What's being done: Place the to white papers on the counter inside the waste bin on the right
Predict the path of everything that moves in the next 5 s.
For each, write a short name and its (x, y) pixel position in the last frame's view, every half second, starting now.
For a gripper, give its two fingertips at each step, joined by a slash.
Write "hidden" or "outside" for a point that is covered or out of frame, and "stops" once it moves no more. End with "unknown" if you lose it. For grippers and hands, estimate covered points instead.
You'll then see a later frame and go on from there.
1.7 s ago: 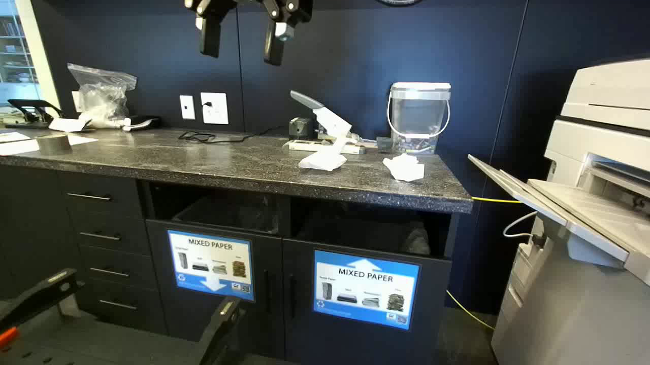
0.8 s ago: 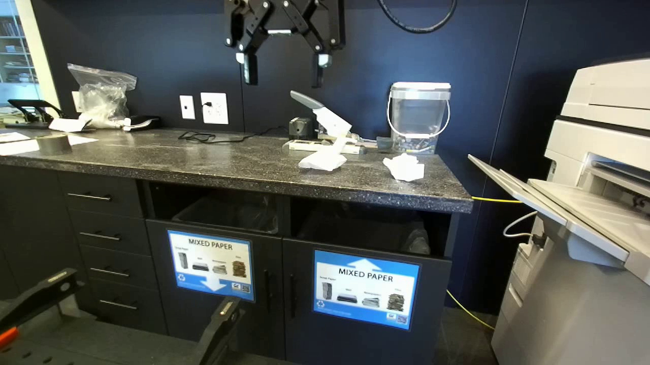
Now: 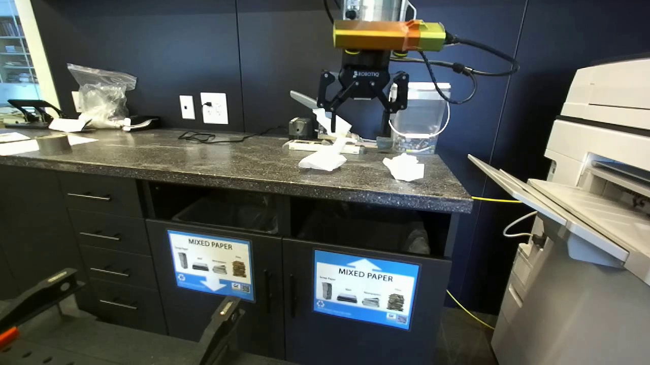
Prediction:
crumpled white paper: (404, 167) (404, 167) (404, 167) (404, 167) (404, 167) (404, 167) (404, 167) (404, 168) (403, 169) (401, 169) (390, 170)
gripper: (383, 131)/(337, 131) (408, 143)/(372, 144) (422, 158)/(392, 161) (421, 155)/(396, 161) (417, 155)/(394, 162) (415, 161)/(393, 167) (417, 166)/(395, 172) (414, 170)/(399, 175) (406, 174)/(403, 175) (406, 177)/(401, 177) (394, 178)/(389, 178)

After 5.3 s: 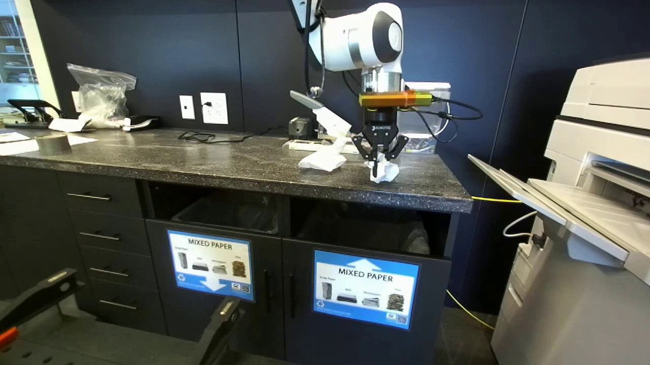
crumpled white paper: (383, 169) (365, 188) (336, 216) (325, 226) (326, 234) (335, 232) (342, 230) hidden hidden hidden hidden
gripper: (383, 176)/(378, 176) (361, 195)/(356, 195) (330, 224)/(325, 223) (317, 232)/(312, 231) (320, 241)/(315, 240) (329, 240)/(325, 238) (334, 239)/(331, 237) (327, 233)/(323, 232) (324, 230)/(321, 229) (324, 228)/(315, 227) (335, 232)/(310, 230)

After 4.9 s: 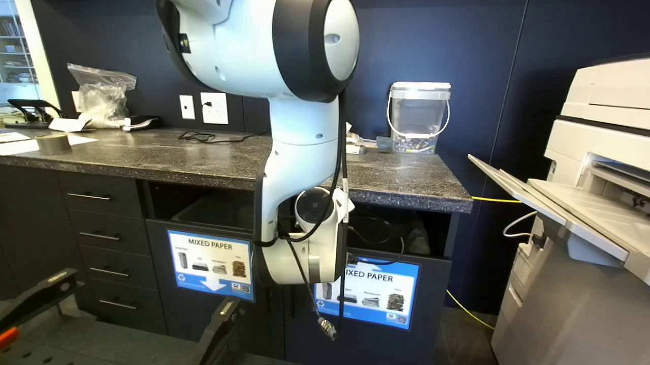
gripper: (333, 231)/(310, 229) (349, 228)/(320, 228) (346, 226)/(315, 227) (326, 221)/(292, 225) (318, 174)/(281, 176) (348, 135)/(313, 137) (351, 141)/(320, 140) (345, 148)/(317, 147) (341, 157)/(313, 155) (341, 161)/(314, 159) (332, 163)/(321, 162)

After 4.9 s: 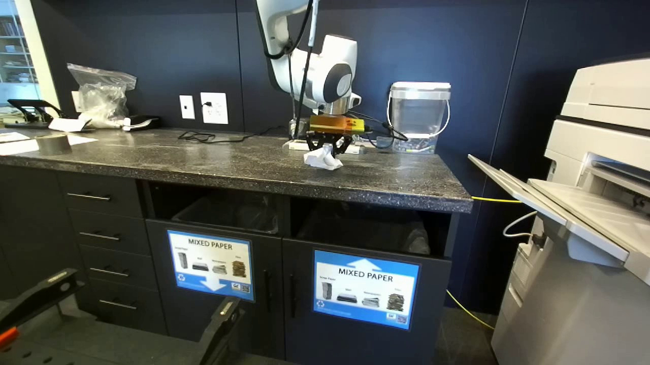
crumpled white paper: (323, 158) (328, 159) (341, 164) (348, 174) (339, 193) (319, 226) hidden hidden hidden hidden hidden
gripper: (333, 163)/(320, 162) (330, 165)/(327, 165) (344, 171)/(340, 171) (352, 183)/(348, 183) (345, 197)/(341, 197) (325, 230)/(320, 230) (314, 238)/(310, 238) (326, 238)/(322, 238) (342, 233)/(338, 232) (346, 237)/(342, 236) (351, 236)/(347, 235)

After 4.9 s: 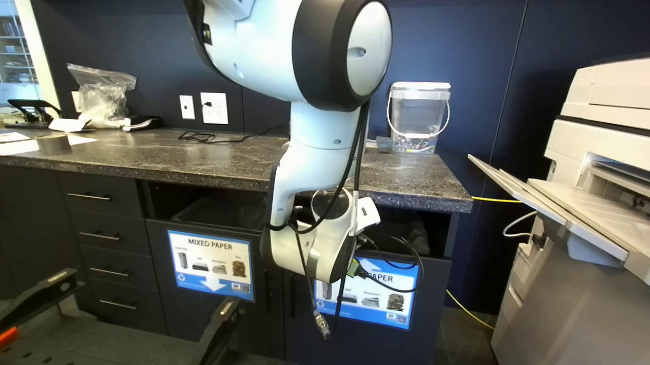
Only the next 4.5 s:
gripper: (350, 238)/(346, 236) (353, 234)/(345, 231) (359, 236)/(337, 225) (364, 233)/(337, 223) (358, 230)/(329, 226) (345, 227)/(313, 227) (344, 223)/(304, 227) (320, 189)/(275, 188) (294, 114)/(244, 114) (274, 32)/(213, 33)

